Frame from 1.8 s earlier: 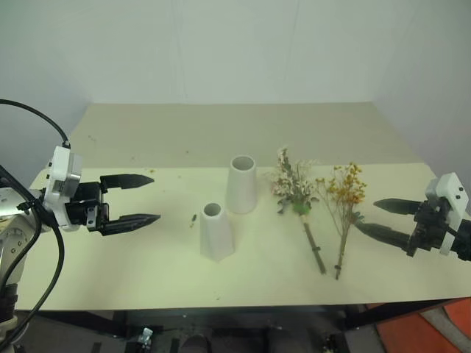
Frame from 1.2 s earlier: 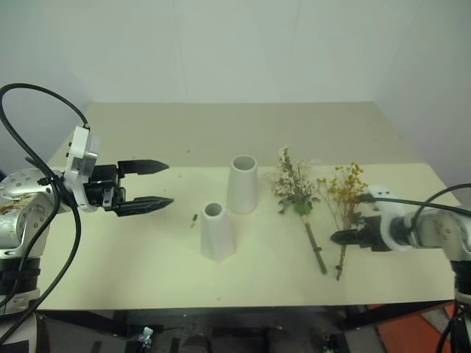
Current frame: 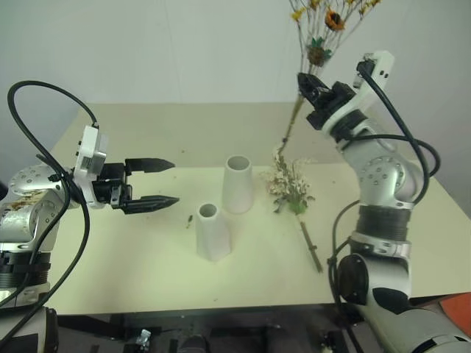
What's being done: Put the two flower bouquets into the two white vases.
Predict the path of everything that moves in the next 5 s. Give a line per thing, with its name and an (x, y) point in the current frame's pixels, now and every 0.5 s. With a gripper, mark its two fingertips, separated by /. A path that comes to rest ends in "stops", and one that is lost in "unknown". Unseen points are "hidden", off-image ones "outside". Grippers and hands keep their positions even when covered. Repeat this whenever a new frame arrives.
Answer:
yellow flower bouquet: (317, 43) (264, 59) (233, 80) (234, 112) (252, 117) (249, 127) (243, 133) stops
pink and white flower bouquet: (297, 203) (297, 203) (297, 203) (297, 203) (297, 203) (297, 203) (297, 203) (297, 203) (295, 199) (330, 137) (333, 69)
left gripper: (175, 165)/(180, 199) (176, 156)/(182, 186) (174, 146)/(183, 174) (169, 141)/(180, 168) (170, 137)/(180, 165) (173, 138)/(182, 165) (178, 141)/(186, 170) (181, 144)/(188, 174) (180, 147)/(188, 177) (179, 148)/(186, 178) (168, 153)/(172, 184)
right gripper: (304, 75)/(298, 74) (258, 94)/(251, 93) (233, 117)/(226, 117) (238, 135)/(223, 140) (250, 148)/(233, 171) (257, 173)/(245, 203) (286, 192)/(274, 215) (298, 212)/(288, 222) (298, 213)/(292, 218) (321, 164)/(315, 166) (306, 110)/(299, 111)

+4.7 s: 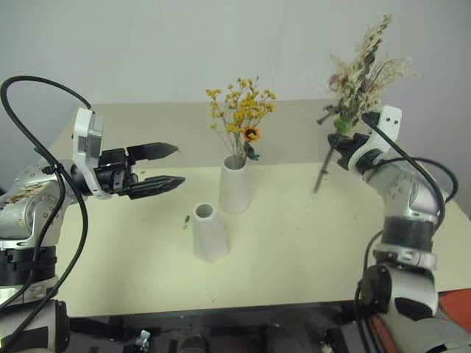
pink and white flower bouquet: (355, 99) (318, 50) (245, 54) (224, 56) (212, 60) (208, 70) (208, 71) (198, 94) (189, 110) (186, 118) (184, 128)
left gripper: (179, 149)/(185, 179) (160, 155)/(163, 188) (145, 165)/(146, 201) (147, 182)/(148, 219) (150, 188)/(151, 226) stops
right gripper: (334, 135)/(327, 136) (288, 93)/(280, 94) (226, 122)/(221, 128) (206, 126)/(202, 133) (196, 131)/(193, 139) (194, 138)/(191, 146) (194, 138)/(191, 146) (190, 155)/(186, 162) (188, 167)/(184, 174) (188, 174)/(183, 182) (189, 183)/(183, 191)

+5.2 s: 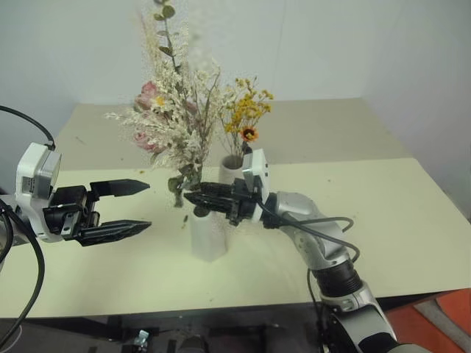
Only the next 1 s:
pink and white flower bouquet: (183, 132) (181, 146) (183, 156)
right gripper: (190, 187)/(183, 195) (215, 180)/(207, 206) (245, 178)/(239, 213)

